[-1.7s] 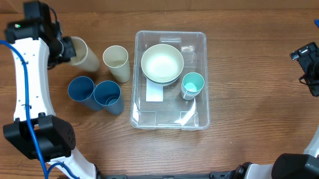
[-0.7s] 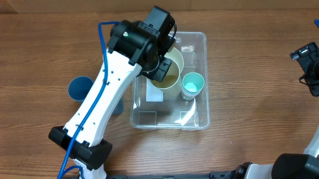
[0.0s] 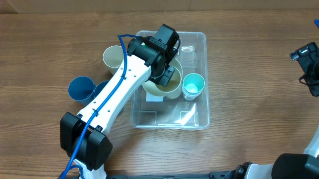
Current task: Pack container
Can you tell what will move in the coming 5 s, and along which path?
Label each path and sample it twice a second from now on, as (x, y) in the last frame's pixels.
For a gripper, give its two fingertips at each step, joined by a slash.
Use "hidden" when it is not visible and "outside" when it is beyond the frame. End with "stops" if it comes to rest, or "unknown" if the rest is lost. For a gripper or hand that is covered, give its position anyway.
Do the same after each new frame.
cream cup: (168, 82) (171, 86) (173, 89) (173, 88) (169, 91) stops
cream cup: (117, 63) (117, 63) (117, 63) (117, 63) (117, 63) (117, 63) (119, 61) (120, 47) (125, 37) (142, 58) (159, 79)
robot's left gripper: (159, 77)/(159, 77) (159, 68)/(159, 68) (162, 82)/(162, 82) (162, 82)/(162, 82) (149, 63)/(168, 72) (87, 44)/(108, 43) (105, 59)/(116, 58) (103, 55)/(103, 55) (128, 35)/(128, 35) (152, 62)/(152, 62) (147, 73)/(147, 73)

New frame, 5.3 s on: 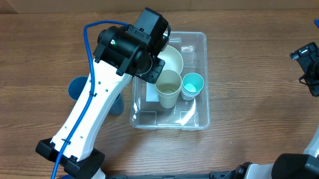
dark blue cup: (85, 93) (85, 93) (85, 93) (84, 96) (97, 93) (135, 83) (142, 91) (145, 98) stops
robot's left gripper: (143, 68)/(152, 72) (43, 68)/(68, 61) (61, 105)/(77, 94) (76, 104)/(76, 104) (47, 79)/(47, 79) (116, 67)/(116, 67) (130, 89)/(130, 89) (135, 94)/(135, 94) (136, 97)/(138, 98) (119, 85)/(137, 90) (77, 86)/(97, 81)

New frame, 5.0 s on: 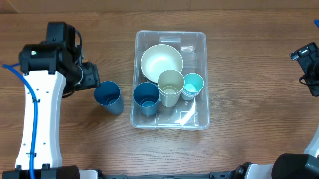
dark blue cup: (109, 97) (107, 94) (114, 74) (132, 83) (144, 95) (146, 96) stops
robot's left gripper: (77, 86)/(97, 81) (99, 101)/(99, 101) (85, 70)/(85, 70) (123, 82)/(123, 82) (119, 83)/(138, 86) (33, 56)/(70, 45) (22, 60)/(59, 45) stops
robot's right gripper: (294, 58)/(310, 84) (294, 58)/(310, 83) (294, 58)/(310, 84) (294, 58)/(310, 84) (294, 58)/(310, 84) (294, 58)/(310, 84) (291, 57)/(308, 82) (274, 56)/(305, 72) (230, 107)/(254, 111) (224, 114)/(247, 117) (224, 114)/(246, 117)

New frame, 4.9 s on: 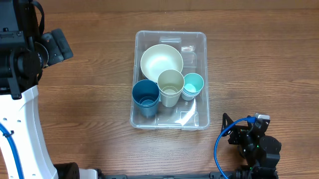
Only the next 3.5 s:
robot's left gripper: (23, 59)/(59, 45) (23, 60)/(59, 45) (35, 82)/(70, 71) (68, 118)/(95, 111) (76, 123)/(101, 117) stops

